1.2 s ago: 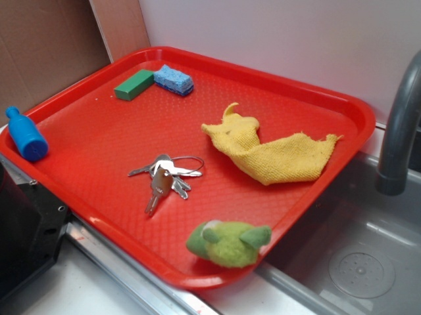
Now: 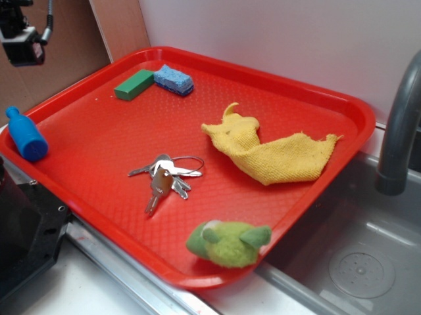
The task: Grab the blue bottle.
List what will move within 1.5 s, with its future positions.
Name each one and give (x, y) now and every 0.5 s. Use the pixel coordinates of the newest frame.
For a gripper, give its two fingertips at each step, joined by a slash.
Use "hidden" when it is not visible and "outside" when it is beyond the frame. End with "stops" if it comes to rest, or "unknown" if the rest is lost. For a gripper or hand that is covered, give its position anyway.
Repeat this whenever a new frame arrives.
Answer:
robot's right gripper: outside/(27, 65) outside/(24, 84) outside/(40, 108) (10, 139)/(59, 133)

